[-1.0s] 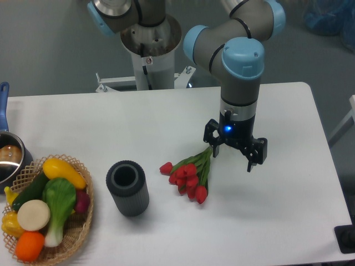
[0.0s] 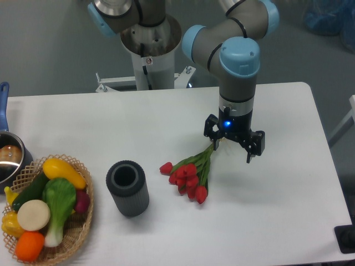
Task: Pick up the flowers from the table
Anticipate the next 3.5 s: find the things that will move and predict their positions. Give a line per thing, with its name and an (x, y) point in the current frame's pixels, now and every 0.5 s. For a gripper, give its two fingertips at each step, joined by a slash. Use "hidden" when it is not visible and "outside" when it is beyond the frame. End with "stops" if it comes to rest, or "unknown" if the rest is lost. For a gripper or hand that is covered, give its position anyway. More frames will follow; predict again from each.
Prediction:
bunch of red tulips: (196, 166) (196, 166) (196, 166) (196, 166) (197, 166) (199, 167) (206, 172) (225, 180)
gripper: (247, 160)/(217, 148) (240, 155)/(213, 141) (230, 147)/(206, 132) (218, 157)/(196, 141) (216, 156)/(200, 145) (215, 154)/(211, 151) (223, 157)/(219, 155) (243, 164)/(238, 162)

